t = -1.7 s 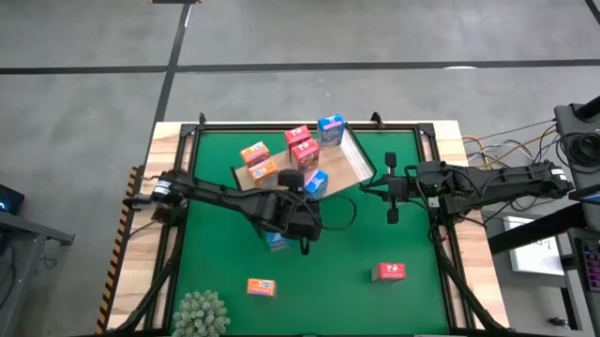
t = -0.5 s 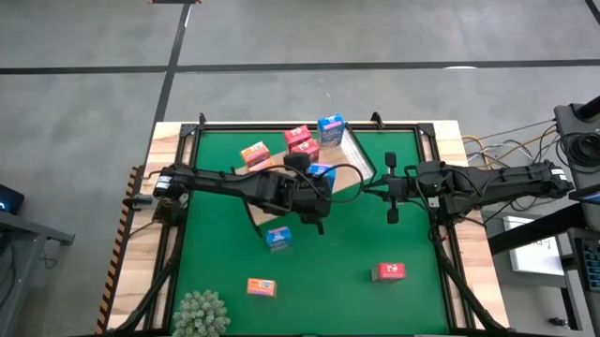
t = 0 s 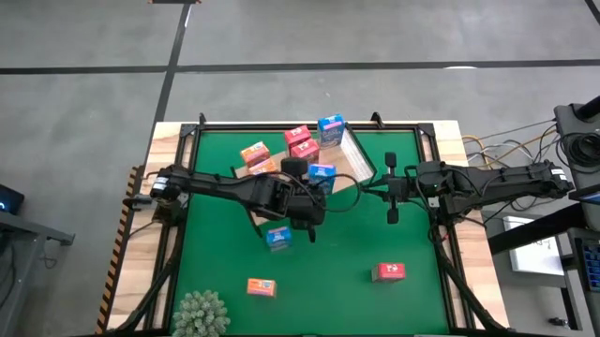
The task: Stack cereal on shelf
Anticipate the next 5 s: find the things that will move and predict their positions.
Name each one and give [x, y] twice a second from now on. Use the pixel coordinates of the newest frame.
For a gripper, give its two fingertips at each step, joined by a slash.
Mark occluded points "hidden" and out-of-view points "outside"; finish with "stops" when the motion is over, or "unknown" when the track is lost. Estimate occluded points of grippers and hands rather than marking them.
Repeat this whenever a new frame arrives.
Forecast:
blue cereal box: [322, 179] [324, 178] [329, 177] [334, 175] [335, 175] stops
robot's left gripper: [311, 185]/[311, 185] [304, 179]/[304, 179] [316, 180]/[316, 180] [320, 176]/[320, 176] [314, 179]/[314, 179] [299, 185]/[299, 185] [285, 181]/[285, 181] [283, 181]/[283, 181] [284, 190]/[284, 190] [283, 200]/[283, 200] [279, 200]/[279, 200]
robot's right gripper: [359, 189]/[359, 189] [359, 189]/[359, 189] [359, 189]/[359, 189] [359, 189]/[359, 189] [344, 188]/[344, 188] [336, 175]/[336, 175] [339, 168]/[339, 168] [343, 166]/[343, 166] [348, 177]/[348, 177] [345, 186]/[345, 186] [344, 179]/[344, 179]

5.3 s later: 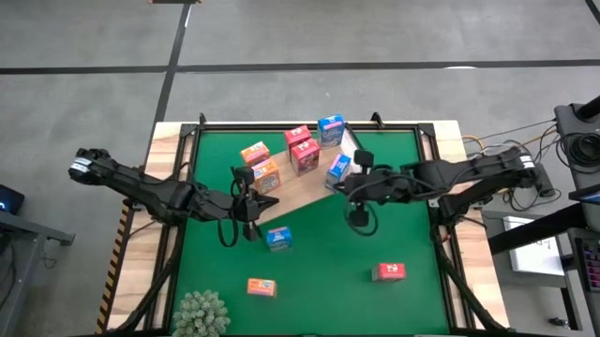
blue cereal box: [337, 171] [339, 167] [341, 162] [342, 162] [341, 162] [338, 159] [334, 153] stops
robot's left gripper: [278, 200]/[278, 200] [278, 201]/[278, 201] [277, 201]/[277, 201] [270, 204]/[270, 204] [260, 200]/[260, 200] stops
robot's right gripper: [333, 186]/[333, 186] [331, 178]/[331, 178] [330, 167]/[330, 167] [339, 176]/[339, 176] [342, 183]/[342, 183] [340, 169]/[340, 169] [339, 162]/[339, 162] [325, 176]/[325, 176] [327, 160]/[327, 160] [322, 159]/[322, 159] [334, 137]/[334, 137]

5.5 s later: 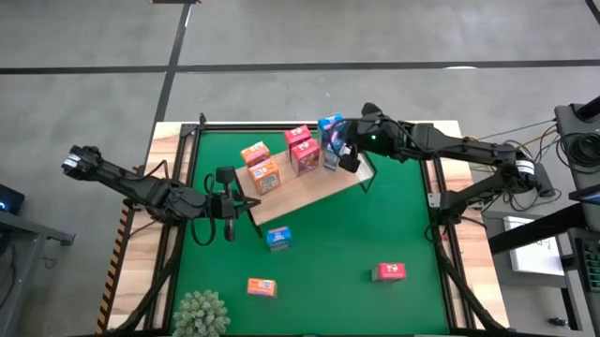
robot's right gripper: [339, 133]/[339, 133] [343, 135]/[343, 135] [341, 138]/[341, 138] [322, 161]/[322, 161] [323, 152]/[323, 152] [325, 147]/[325, 147] [326, 142]/[326, 142] [341, 161]/[341, 161] [347, 156]/[347, 156] [341, 156]/[341, 156] [338, 154]/[338, 154]

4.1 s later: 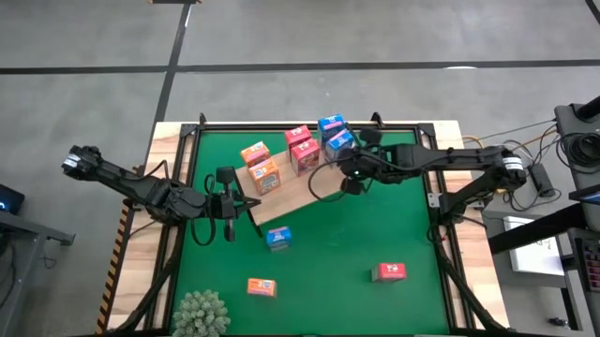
robot's left gripper: [261, 201]/[261, 201] [261, 201]/[261, 201] [261, 201]/[261, 201] [261, 201]/[261, 201] [261, 201]/[261, 201] [261, 201]/[261, 201] [261, 201]/[261, 201] [260, 202]/[260, 202] [262, 210]/[262, 210] [267, 218]/[267, 218] [267, 224]/[267, 224]
robot's right gripper: [345, 156]/[345, 156] [340, 155]/[340, 155] [338, 154]/[338, 154] [338, 164]/[338, 164] [336, 163]/[336, 163] [335, 161]/[335, 161] [335, 162]/[335, 162] [332, 184]/[332, 184] [323, 221]/[323, 221] [311, 231]/[311, 231] [294, 238]/[294, 233]

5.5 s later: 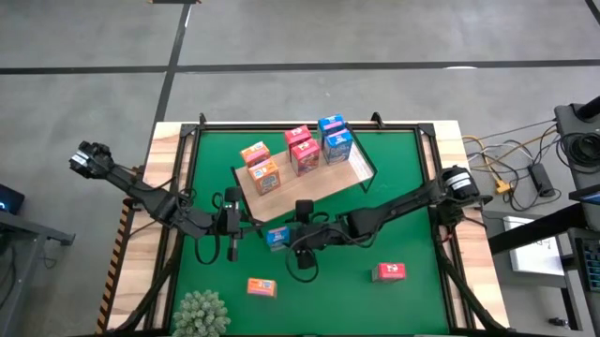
blue cereal box: [278, 239] [278, 239] [278, 240] [287, 241] [306, 232] [333, 189] [341, 172] [343, 167] stops
robot's right gripper: [282, 241]/[282, 223] [283, 243]/[282, 224] [282, 242]/[281, 229] [284, 239]/[283, 231] [309, 231]/[307, 222] [338, 187]/[337, 178] [346, 171]/[344, 163] [346, 166]/[345, 158] [346, 165]/[345, 157] [345, 166]/[344, 151] [338, 159]/[338, 148]

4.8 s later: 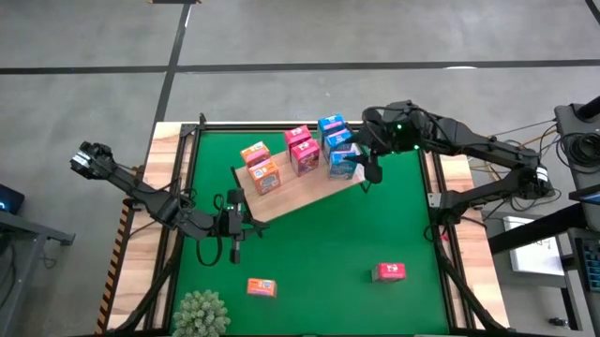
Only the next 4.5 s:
robot's right gripper: [343, 158]/[343, 144] [330, 163]/[330, 161] [328, 164]/[328, 164] [332, 166]/[332, 166] [339, 167]/[339, 167] [354, 171]/[354, 171] [356, 162]/[356, 162] [357, 158]/[357, 158] [339, 151]/[339, 151] [332, 157]/[332, 157]

